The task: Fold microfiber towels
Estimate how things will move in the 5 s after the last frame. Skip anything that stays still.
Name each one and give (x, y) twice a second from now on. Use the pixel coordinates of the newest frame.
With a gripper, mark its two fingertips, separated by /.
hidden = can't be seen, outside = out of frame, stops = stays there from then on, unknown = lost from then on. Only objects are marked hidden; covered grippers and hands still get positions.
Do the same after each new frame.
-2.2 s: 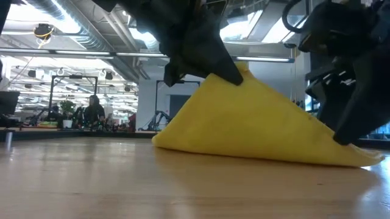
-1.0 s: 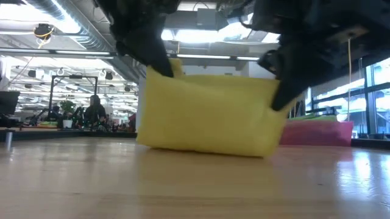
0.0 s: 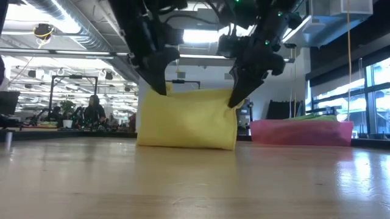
yellow microfiber towel: (187, 119) (183, 99) (179, 80) (176, 70) (174, 96) (168, 114) (165, 130) (156, 137) (153, 141) stops
robot's left gripper: (163, 95)/(163, 95) (166, 90)/(166, 90) (159, 49)/(159, 49) (156, 20)/(156, 20) (140, 46)/(140, 46) (126, 95)/(126, 95) (126, 117)/(126, 117) (127, 120)/(127, 120) (128, 121)/(129, 120) (123, 131)/(126, 130) (107, 121)/(111, 119)
robot's right gripper: (232, 107)/(231, 107) (232, 103)/(232, 103) (213, 53)/(213, 53) (212, 24)/(212, 24) (246, 49)/(245, 49) (227, 89)/(226, 89) (223, 118)/(222, 119) (221, 139)/(221, 139) (223, 140)/(222, 140) (219, 131)/(219, 133) (206, 99)/(210, 111)

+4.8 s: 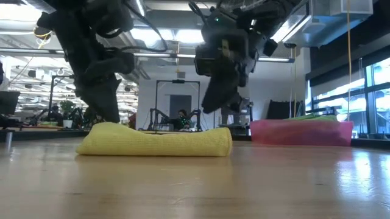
yellow microfiber towel: (154, 142) (154, 142) (154, 142) (154, 142) (153, 143) (152, 143) (168, 141) (200, 127) (269, 83) (294, 82) (302, 99)
robot's left gripper: (115, 123)/(119, 122) (119, 85)/(122, 79) (130, 44)/(130, 36) (111, 51)/(106, 46) (99, 52)/(95, 46) (97, 53)/(96, 46) (92, 51)/(91, 43) (93, 50)/(93, 42) (110, 45)/(114, 37) (163, 33)/(168, 27) (186, 25)/(190, 18)
robot's right gripper: (205, 108)/(206, 113) (225, 93)/(231, 119) (241, 97)/(230, 111) (228, 140)/(213, 123) (222, 162)/(210, 146) (217, 170)/(205, 152) (208, 173)/(207, 170) (230, 109)/(230, 110) (285, 43)/(284, 43) (300, 42)/(300, 43) (300, 71)/(301, 72)

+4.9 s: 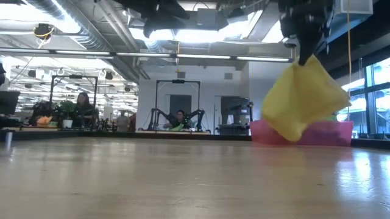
yellow microfiber towel: (303, 98) (298, 103) (293, 107) (289, 110) (287, 108) (286, 108) (286, 108) (289, 106) (292, 105) (296, 104) (299, 105)
robot's left gripper: (186, 26)/(189, 18) (189, 21)/(191, 13) (227, 27)/(230, 20) (246, 60)/(249, 54) (248, 80)/(252, 75) (259, 90)/(266, 83) (261, 101)/(267, 95) (259, 102)/(263, 100) (261, 93)/(261, 92) (259, 87)/(260, 86) (254, 86)/(255, 86)
robot's right gripper: (300, 64)/(301, 64) (295, 86)/(295, 86) (287, 85)/(288, 85) (285, 85)/(285, 86) (282, 83)/(283, 84) (281, 82)/(282, 82) (280, 81)/(281, 82) (279, 81)/(279, 81) (296, 84)/(296, 85) (300, 86)/(301, 86) (298, 88)/(299, 88)

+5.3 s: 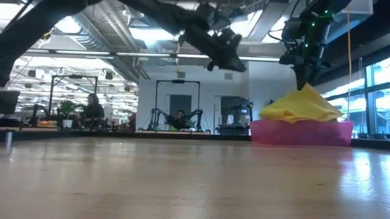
yellow microfiber towel: (300, 107) (302, 111) (303, 115) (303, 118) stops
robot's left gripper: (246, 70)/(247, 69) (234, 41)/(234, 40) (222, 13)/(222, 12) (210, 6)/(210, 6) (206, 7)/(206, 6) (207, 6)/(207, 6) (207, 4)/(208, 4) (206, 8)/(206, 8) (205, 10)/(206, 9) (180, 18)/(180, 18) (127, 40)/(127, 40)
robot's right gripper: (298, 90)/(302, 91) (282, 81)/(290, 84) (274, 111)/(278, 113) (269, 128)/(269, 128) (276, 106)/(277, 107) (278, 126)/(279, 126) (273, 132)/(274, 132) (268, 130)/(269, 131) (280, 113)/(281, 114) (279, 58)/(279, 58) (297, 53)/(297, 54)

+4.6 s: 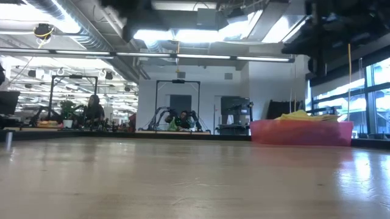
robot's left gripper: (171, 27)/(171, 27) (119, 44)/(119, 44) (109, 59)/(109, 59) (107, 68)/(107, 68) (106, 70)/(106, 70) stops
robot's right gripper: (280, 52)/(280, 53) (299, 57)/(299, 58) (296, 70)/(296, 71) (305, 66)/(304, 66) (300, 72)/(300, 72) (296, 77)/(296, 78) stops

